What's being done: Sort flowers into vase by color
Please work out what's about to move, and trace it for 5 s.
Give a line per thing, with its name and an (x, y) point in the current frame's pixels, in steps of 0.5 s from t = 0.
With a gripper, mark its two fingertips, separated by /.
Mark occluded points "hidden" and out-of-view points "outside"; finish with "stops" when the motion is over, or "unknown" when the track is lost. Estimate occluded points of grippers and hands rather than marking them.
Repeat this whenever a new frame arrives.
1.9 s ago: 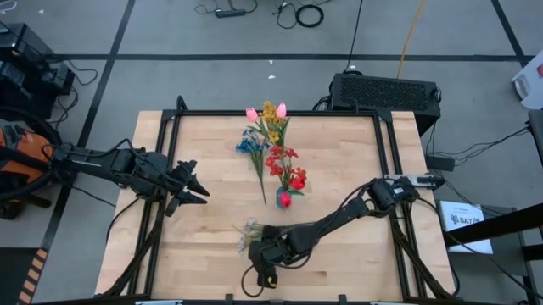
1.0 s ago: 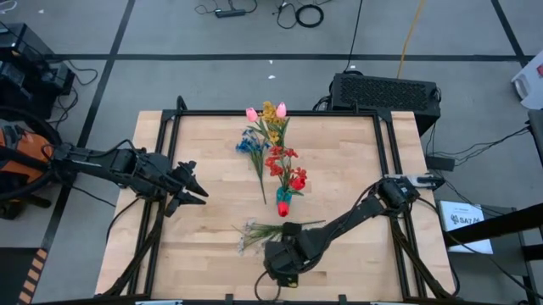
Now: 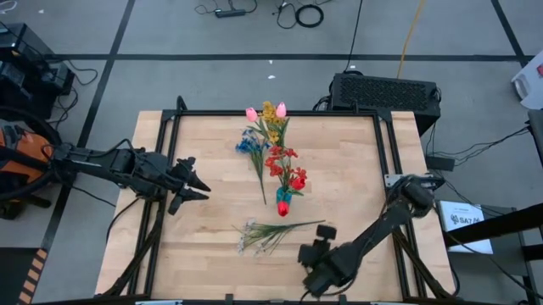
white flower bunch: (270, 235) (270, 235) (270, 235) (270, 235) (269, 233) (277, 238) (323, 200) (324, 140) (334, 103) (328, 102) (313, 103)
robot's left gripper: (210, 191)/(208, 198) (213, 175)/(213, 183) (213, 174)/(213, 181) (212, 175)/(213, 182) (210, 181)/(210, 188) (209, 183)/(208, 190) (209, 183)/(208, 190) (210, 173)/(210, 180) (210, 157)/(212, 164) (208, 145)/(211, 152) (210, 143)/(212, 150)
robot's right gripper: (310, 254)/(312, 248) (328, 229)/(328, 226) (304, 225)/(303, 215) (289, 231)/(288, 223) (288, 237)/(288, 232) (294, 242)/(294, 242) (346, 224)/(346, 224) (328, 159)/(328, 159) (323, 118)/(323, 118) (309, 118)/(309, 118) (297, 120)/(297, 120)

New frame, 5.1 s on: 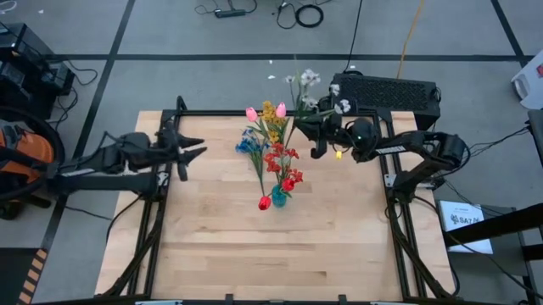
white flower bunch: (310, 103) (293, 115) (291, 118) (285, 124) (280, 129) (280, 128) (281, 127) (283, 130) stops
robot's left gripper: (205, 141)/(208, 148) (185, 136)/(187, 142) (185, 135)/(187, 142) (185, 136)/(188, 143) (185, 135)/(187, 142) (185, 135)/(187, 142) (185, 135)/(187, 141) (184, 134)/(187, 140) (193, 133)/(196, 139) (216, 128)/(220, 131) (241, 145)/(246, 146)
robot's right gripper: (294, 121)/(294, 120) (285, 131)/(285, 131) (286, 130)/(286, 130) (280, 137)/(280, 137) (277, 143)/(277, 143) (276, 144)/(276, 143) (277, 147)/(277, 144) (287, 151)/(289, 144) (311, 146)/(314, 139) (332, 149)/(337, 146) (333, 146)/(338, 143)

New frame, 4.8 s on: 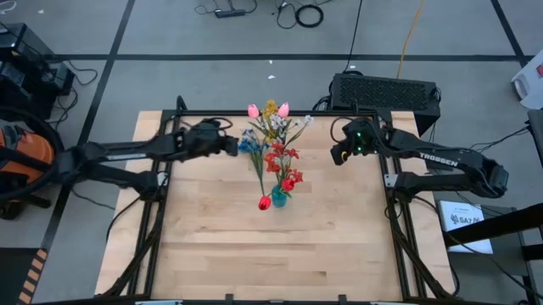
blue flower bunch: (254, 155) (254, 155) (254, 157) (236, 162) (222, 167) stops
robot's left gripper: (233, 138)/(238, 139) (251, 155)/(256, 156) (247, 164)/(253, 165) (240, 165)/(241, 166) (213, 164)/(213, 164) (206, 164)/(213, 168) (204, 175)/(212, 181) (204, 177)/(212, 182) (209, 179)/(213, 181) stops

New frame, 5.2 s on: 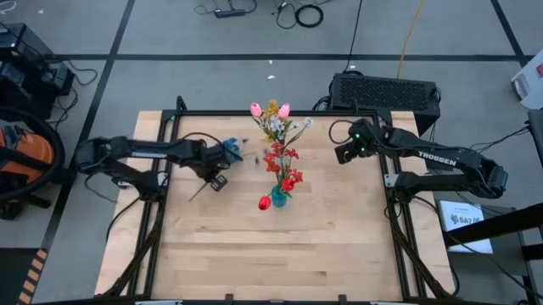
blue flower bunch: (222, 158) (209, 129) (153, 107) (203, 135) (225, 146) (229, 147) (236, 150) (246, 157) (253, 159) (254, 155) (257, 153)
robot's left gripper: (213, 177)/(213, 177) (208, 153)/(208, 154) (195, 125)/(195, 126) (229, 149)/(230, 151) (233, 156)/(233, 157) (243, 158)/(243, 158) (264, 172)/(263, 172) (271, 178)/(271, 179) (272, 175)/(272, 176) (272, 174)/(272, 175) (271, 165)/(271, 165)

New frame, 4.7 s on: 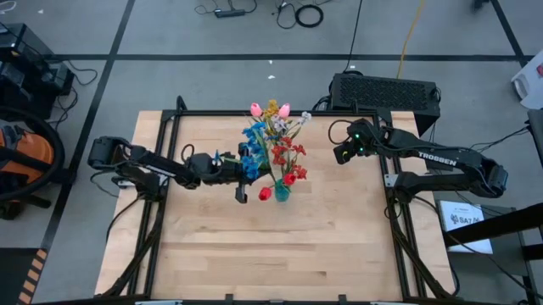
blue flower bunch: (255, 153) (259, 152) (263, 152) (271, 165) (273, 172) (275, 178) (276, 183) (278, 188) (278, 186) stops
robot's left gripper: (271, 170)/(271, 171) (271, 166)/(271, 166) (276, 167)/(276, 168) (277, 174)/(277, 175) (276, 183)/(276, 184) (278, 192)/(278, 193) (278, 192)/(278, 194) (278, 189)/(277, 197) (271, 188)/(271, 196) (252, 181)/(251, 190) (233, 161)/(234, 170)
robot's right gripper: (341, 148)/(347, 145) (341, 148)/(347, 145) (341, 148)/(347, 145) (341, 148)/(347, 145) (341, 148)/(347, 145) (341, 148)/(347, 145) (341, 148)/(347, 145) (341, 148)/(347, 145) (341, 148)/(347, 145) (341, 149)/(346, 146) (342, 159)/(342, 159)

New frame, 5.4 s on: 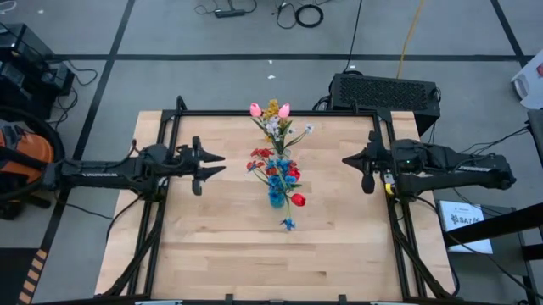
robot's left gripper: (226, 159)/(226, 167) (220, 169)/(219, 178) (212, 179)/(209, 187) stops
robot's right gripper: (342, 161)/(342, 161) (342, 161)/(342, 161) (342, 162)/(342, 162) (342, 163)/(342, 163) (329, 172)/(329, 172) (337, 173)/(337, 173) stops

